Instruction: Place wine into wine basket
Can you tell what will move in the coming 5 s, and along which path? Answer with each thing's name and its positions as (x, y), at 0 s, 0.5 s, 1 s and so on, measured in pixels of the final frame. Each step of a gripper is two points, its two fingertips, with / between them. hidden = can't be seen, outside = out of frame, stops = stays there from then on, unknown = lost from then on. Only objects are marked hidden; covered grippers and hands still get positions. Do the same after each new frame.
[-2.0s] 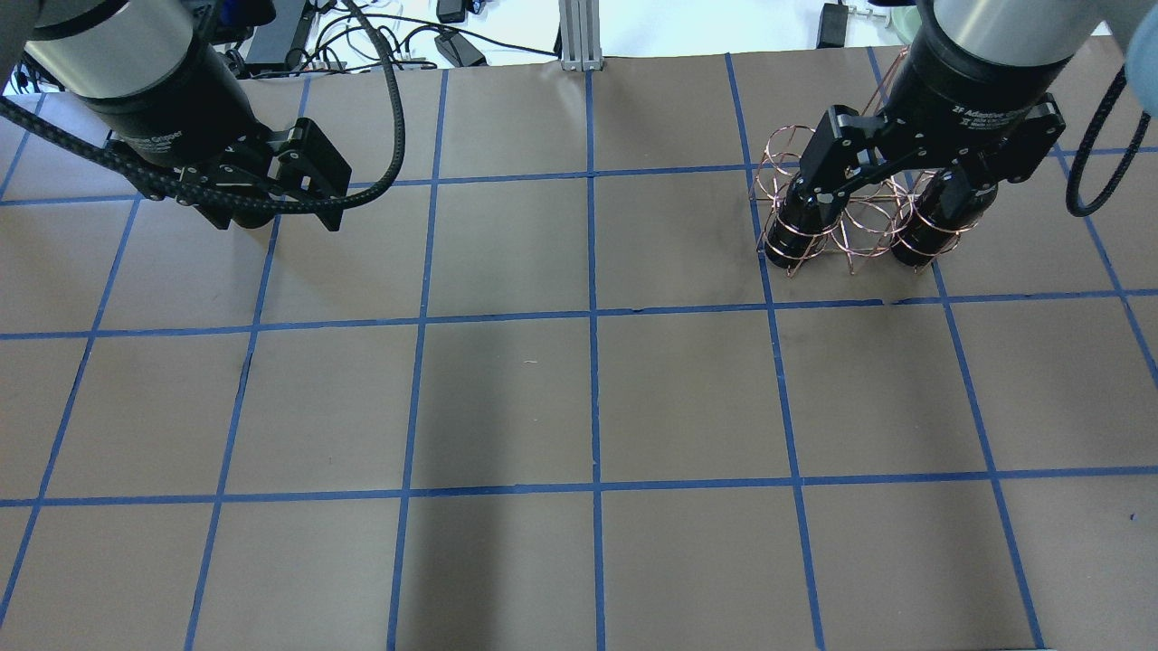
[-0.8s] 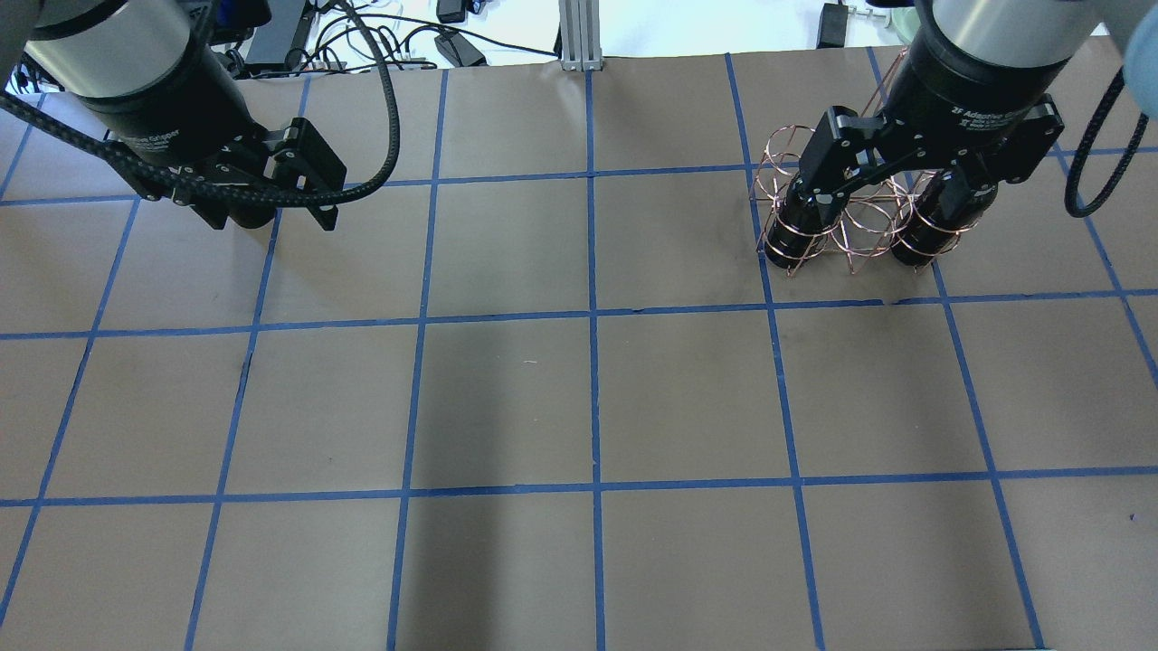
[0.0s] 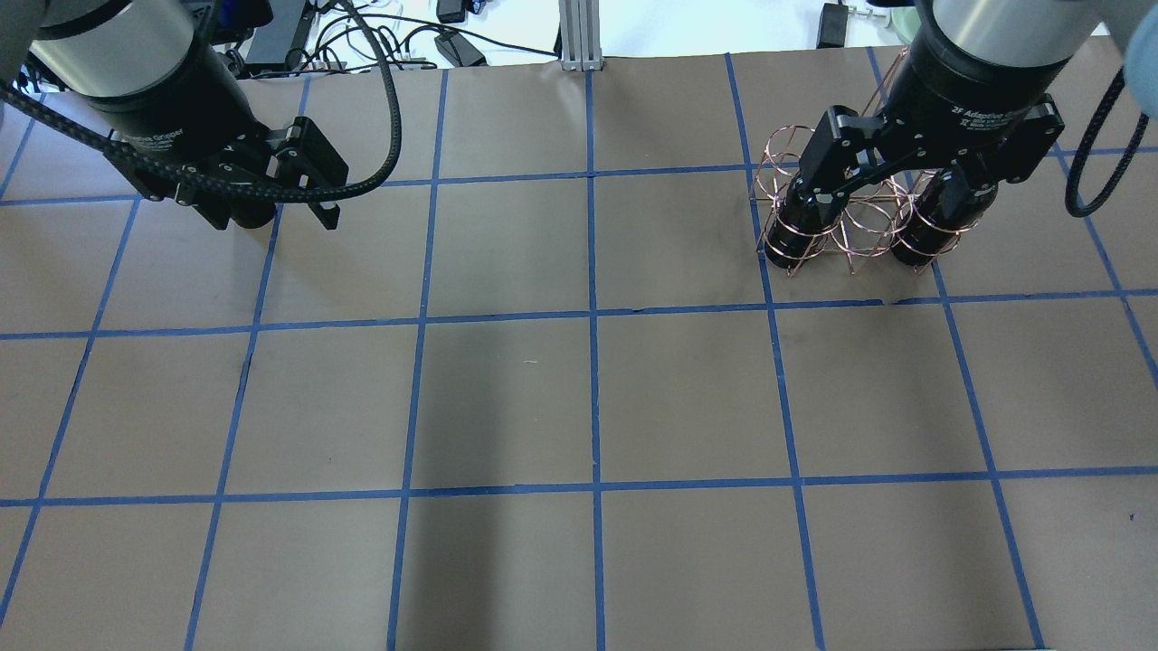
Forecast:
robot's left gripper: (230, 223)/(329, 222) (191, 220)/(289, 213) (117, 206)/(218, 191) (56, 144)/(155, 133) (77, 111)/(160, 101) (93, 122)/(166, 113) (111, 117)/(179, 109) (117, 110)/(184, 102) (134, 111)/(198, 99) (145, 112)/(202, 102) (154, 115)/(202, 107)

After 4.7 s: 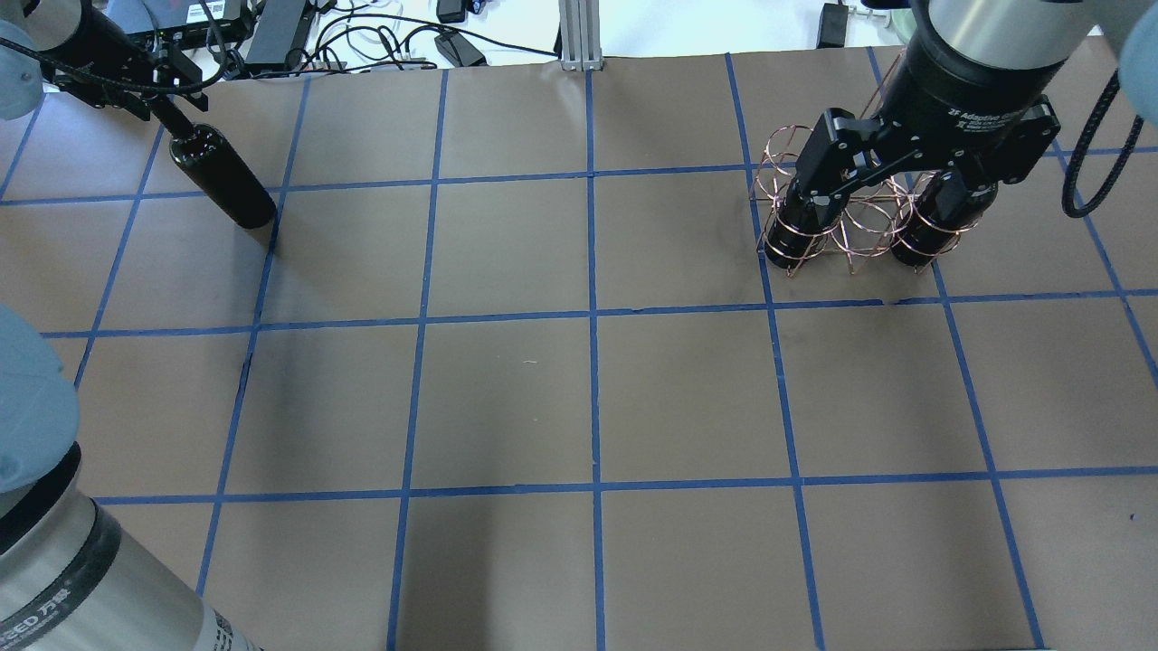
dark wine bottle: (215, 166) (216, 166) (217, 166) (225, 163) (269, 152) (353, 186) (437, 220) (478, 246) (543, 290) (559, 295) (562, 298)
robot's left gripper: (148, 114)/(203, 104) (162, 116)/(198, 110) (170, 116)/(191, 113) (166, 106)/(188, 103) (220, 91)/(244, 85) (311, 108)/(336, 100) (406, 155)/(432, 150) (483, 208)/(509, 204) (522, 230)/(548, 227) (538, 238)/(564, 236) (540, 243)/(566, 241)

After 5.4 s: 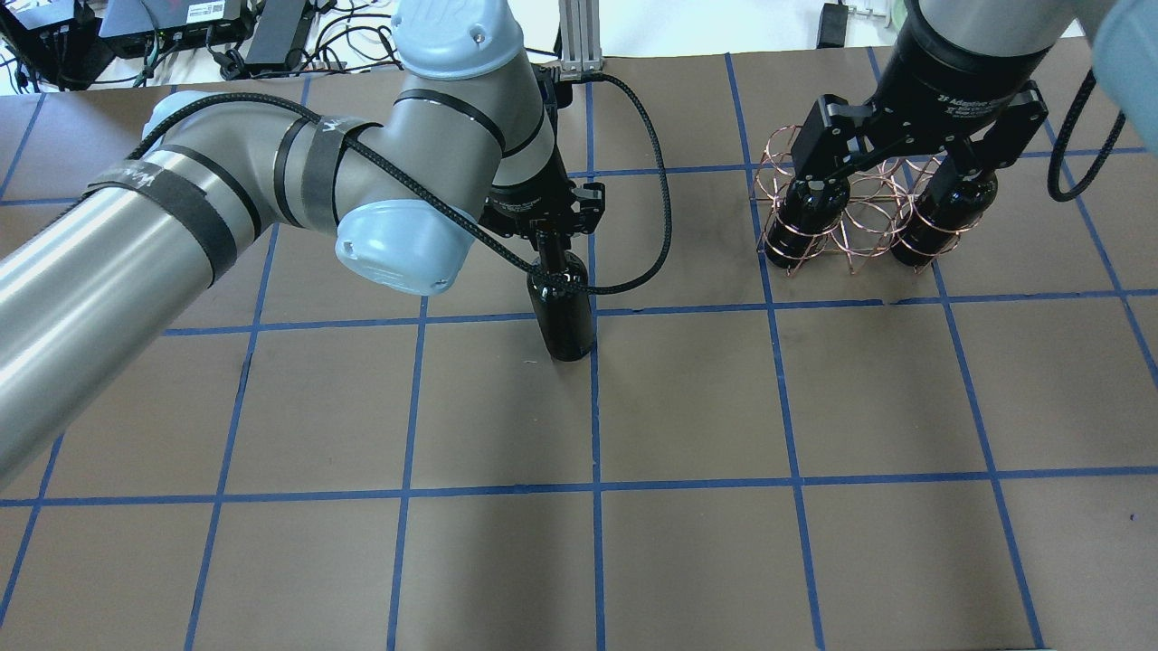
dark wine bottle: (563, 300) (563, 301) (565, 304) (565, 304) (565, 304) (565, 304) (565, 304) (565, 304) (565, 304) (587, 296) (650, 274)
robot's left gripper: (540, 243)/(566, 241) (539, 243)/(567, 242) (516, 243)/(585, 239) (480, 208)/(567, 199) (355, 144)/(448, 128) (243, 158)/(335, 133) (210, 220)/(307, 202) (198, 222)/(297, 204) (183, 219)/(282, 203) stops
robot's right gripper: (821, 199)/(930, 192) (817, 191)/(926, 185) (812, 190)/(921, 185) (745, 183)/(850, 180) (674, 185)/(773, 184) (572, 222)/(662, 221) (535, 229)/(616, 229) (535, 246)/(611, 247) (535, 255)/(589, 258) (550, 259)/(578, 260) (595, 230)/(626, 228)

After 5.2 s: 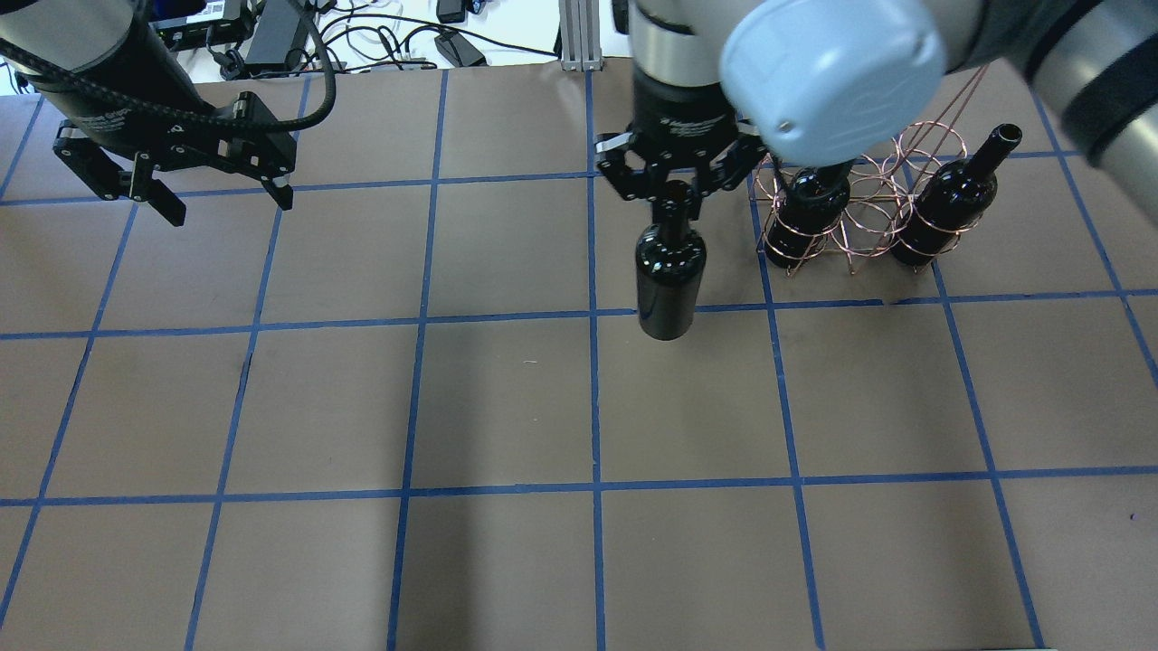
dark wine bottle: (669, 268) (822, 258) (950, 207) (941, 147) (920, 148) (907, 152) (902, 157) (894, 174) (882, 192) (881, 198) (881, 203)
robot's left gripper: (187, 218)/(286, 203) (219, 216)/(317, 201) (273, 223)/(370, 214) (286, 228)/(383, 222) (289, 229)/(386, 223) (286, 229)/(383, 224) (281, 229)/(379, 224) (281, 229)/(379, 225) (279, 229)/(378, 225) (269, 227)/(369, 225) (255, 207)/(355, 204)
robot's right gripper: (651, 216)/(684, 214) (872, 186)/(907, 179) (979, 124)/(1015, 114) (973, 64)/(1006, 52) (955, 59)/(987, 47) (929, 90)/(959, 80) (931, 90)/(960, 79) (920, 109)/(948, 99) (906, 133)/(932, 123) (891, 137)/(950, 115) (902, 128)/(987, 100)

